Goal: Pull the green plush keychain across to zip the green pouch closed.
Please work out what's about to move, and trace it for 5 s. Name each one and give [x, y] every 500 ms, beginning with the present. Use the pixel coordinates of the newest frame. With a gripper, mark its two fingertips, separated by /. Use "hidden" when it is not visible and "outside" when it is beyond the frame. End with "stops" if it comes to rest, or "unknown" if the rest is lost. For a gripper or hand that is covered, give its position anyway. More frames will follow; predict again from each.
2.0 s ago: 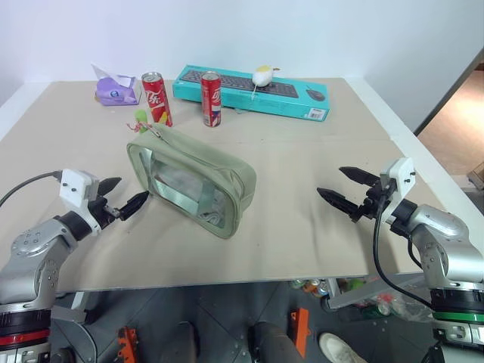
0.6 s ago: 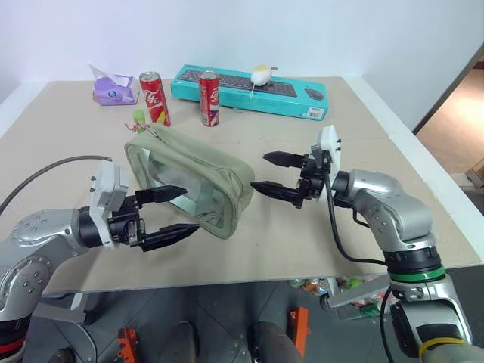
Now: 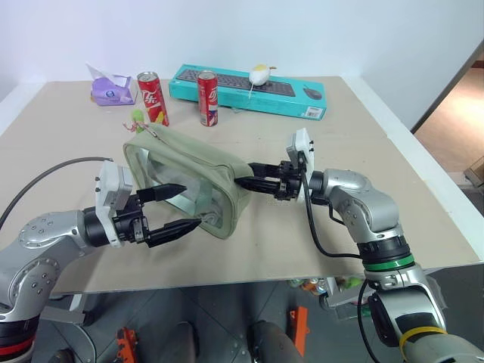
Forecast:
green pouch with clear window: [189, 180] [194, 181] [209, 175] [224, 169] [231, 167] [231, 168] [235, 172] [243, 170] stops
green plush keychain: [138, 123] [148, 123] [158, 125] [167, 127] [170, 128] [170, 128] [168, 139] [173, 150] [173, 151] [175, 150] [178, 149]
left gripper: [187, 188]/[202, 220] [187, 184]/[203, 216] [188, 184]/[205, 216] [190, 184]/[207, 216] [193, 184]/[209, 216] [197, 183]/[213, 216] [198, 184]/[214, 215] [198, 185]/[214, 216] [136, 135]/[162, 149] [150, 139]/[169, 154] [167, 134]/[180, 150]
right gripper: [245, 165]/[234, 180] [248, 172]/[241, 180] [276, 142]/[264, 159] [304, 111]/[286, 137] [300, 129]/[283, 153] [287, 155]/[274, 166] [288, 163]/[279, 169] [299, 153]/[290, 161] [299, 156]/[290, 164] [299, 156]/[290, 163] [302, 159]/[293, 166]

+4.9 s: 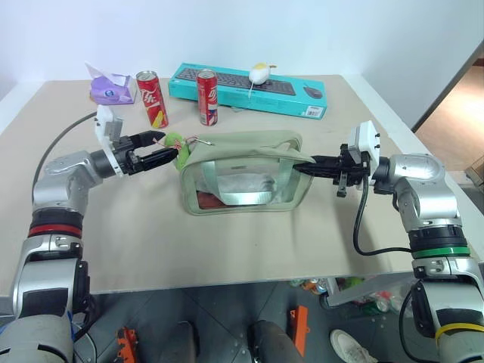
green pouch with clear window: [245, 172] [246, 171] [246, 172] [246, 173] [247, 174] [247, 174] [247, 174] [249, 175] [252, 176] stops
green plush keychain: [177, 150] [181, 144] [209, 138] [238, 132] [247, 133] [241, 140] [234, 147] [238, 157] [242, 169] [245, 175] [245, 176]
left gripper: [166, 135]/[179, 151] [173, 133]/[182, 147] [202, 125]/[209, 137] [232, 117]/[236, 127] [235, 122]/[240, 132] [213, 140]/[223, 155] [191, 158]/[206, 178] [196, 154]/[208, 166] [201, 156]/[209, 162] [204, 157]/[210, 160] [205, 157]/[211, 160]
right gripper: [302, 159]/[293, 166] [302, 158]/[293, 166] [303, 159]/[294, 166] [304, 159]/[295, 166] [304, 159]/[295, 166] [303, 157]/[294, 165] [302, 156]/[293, 163] [290, 137]/[279, 161] [276, 113]/[262, 157] [258, 142]/[249, 186] [256, 156]/[247, 195]

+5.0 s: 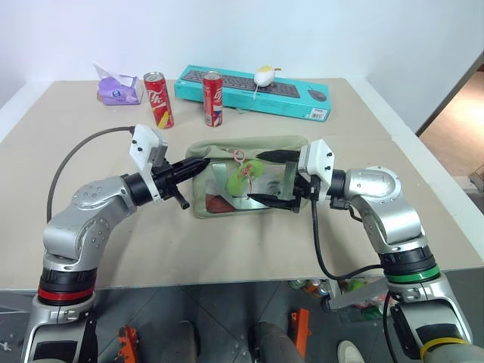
green plush keychain: [245, 176] [244, 177] [242, 177] [237, 176] [242, 155] [257, 143] [265, 140] [281, 134] [290, 130] [318, 130] [339, 149]
right gripper: [256, 156]/[247, 195] [252, 157]/[243, 191] [248, 159]/[239, 188] [249, 166]/[242, 176] [257, 146]/[251, 154] [275, 129]/[268, 139] [283, 126]/[275, 136] [295, 116]/[288, 127] [304, 113]/[299, 124] [334, 113]/[328, 123] [354, 136]/[348, 144]

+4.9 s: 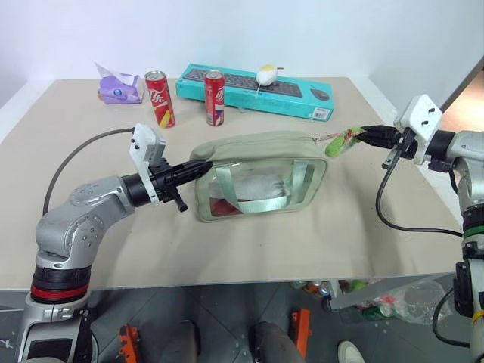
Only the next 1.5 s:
green plush keychain: [343, 141] [324, 177] [325, 182] [322, 184]
left gripper: [207, 161]/[213, 163] [204, 157]/[210, 160] [193, 146]/[208, 153] [166, 122]/[189, 132]
right gripper: [360, 127]/[354, 136] [329, 172]/[324, 177] [345, 151]/[330, 166] [368, 135]/[342, 160]

